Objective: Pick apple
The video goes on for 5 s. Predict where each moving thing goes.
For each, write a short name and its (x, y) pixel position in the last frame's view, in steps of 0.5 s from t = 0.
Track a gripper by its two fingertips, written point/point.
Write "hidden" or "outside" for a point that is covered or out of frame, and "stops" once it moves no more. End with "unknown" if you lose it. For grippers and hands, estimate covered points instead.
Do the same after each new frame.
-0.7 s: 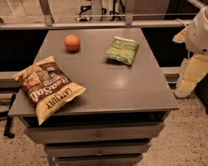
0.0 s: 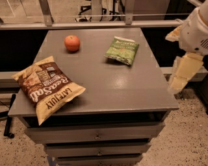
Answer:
robot gripper: (172, 91)/(166, 38) (141, 80)/(139, 32) (113, 69)/(116, 25) (109, 68)/(113, 26) (94, 65)/(102, 26) (77, 60)/(88, 26) (65, 56)/(78, 26) (64, 56)/(78, 29) (66, 54)/(80, 31) (68, 49)/(79, 32) (69, 43)/(76, 31)

